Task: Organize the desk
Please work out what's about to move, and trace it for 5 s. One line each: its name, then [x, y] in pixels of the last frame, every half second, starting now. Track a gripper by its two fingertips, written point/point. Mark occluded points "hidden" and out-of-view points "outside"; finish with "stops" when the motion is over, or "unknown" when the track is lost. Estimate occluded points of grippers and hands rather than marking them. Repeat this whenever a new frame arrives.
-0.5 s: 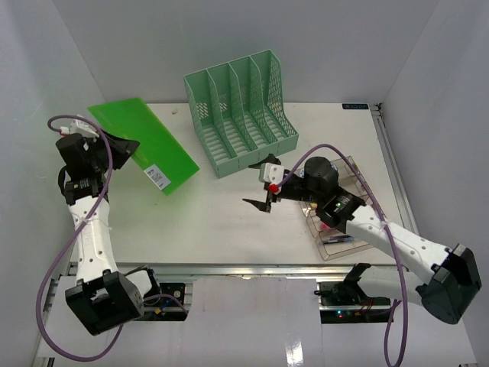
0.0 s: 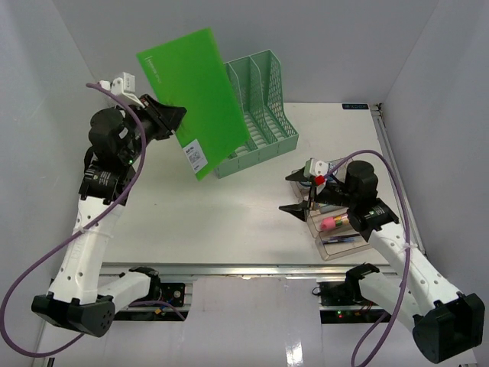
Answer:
green plastic folder: [198, 102] [200, 98] [202, 94] [204, 89] [210, 95] [213, 94] [216, 95] [216, 98] stops
robot's left gripper: [180, 108]/[183, 107] [184, 96]/[188, 95] [193, 91]/[197, 91] [205, 103]/[208, 103] [212, 118]/[216, 118] [212, 115]/[216, 114] [216, 119]/[220, 119] [215, 122]/[218, 122] [215, 122]/[219, 122] [212, 107]/[216, 107] [213, 116]/[217, 116]
robot's right gripper: [278, 207]/[285, 179] [285, 208]/[292, 181] [287, 205]/[295, 179] [289, 204]/[297, 178] stops

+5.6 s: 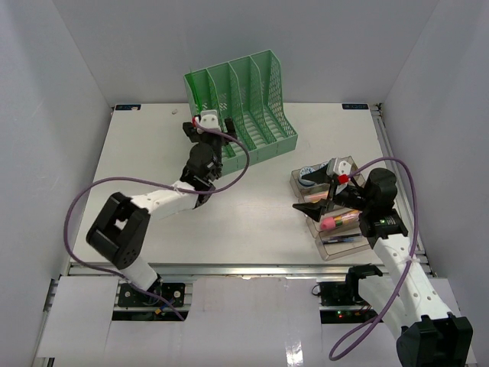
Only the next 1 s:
robot's left gripper: [201, 117]/[228, 115] [171, 138]/[199, 143] [184, 188]/[208, 197]
robot's right gripper: [293, 203]/[301, 177] [303, 195]/[317, 176] [319, 197]/[340, 185]

